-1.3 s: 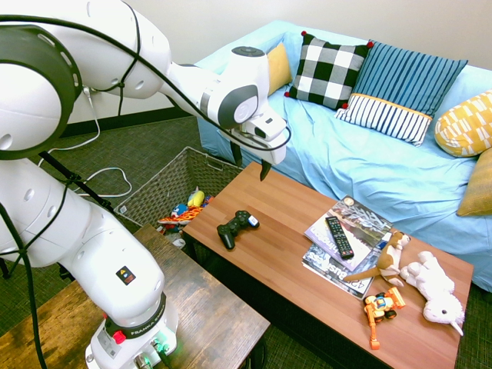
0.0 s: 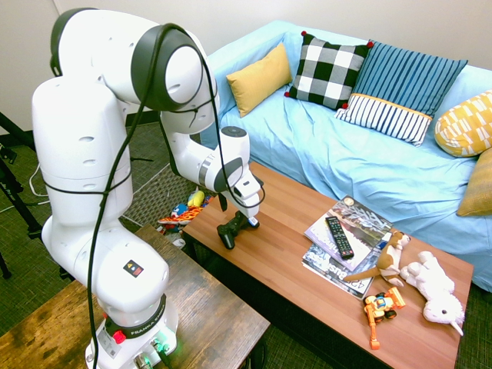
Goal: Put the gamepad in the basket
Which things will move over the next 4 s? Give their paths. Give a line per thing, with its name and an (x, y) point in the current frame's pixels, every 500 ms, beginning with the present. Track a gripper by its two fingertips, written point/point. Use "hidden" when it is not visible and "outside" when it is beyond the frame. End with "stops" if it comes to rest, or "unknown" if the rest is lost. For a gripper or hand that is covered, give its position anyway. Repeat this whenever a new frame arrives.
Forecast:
black gamepad: (237, 228) (237, 228) (237, 228) (235, 213) (220, 187) (193, 163) (180, 174) (171, 196) (173, 204)
gripper: (241, 226)/(227, 212) (244, 232)/(231, 218) (244, 234)/(231, 220) (241, 228)/(232, 219) (225, 184)/(214, 178) (201, 163)/(190, 159) (185, 173)/(175, 169) (179, 197)/(171, 192) (180, 205)/(173, 200)

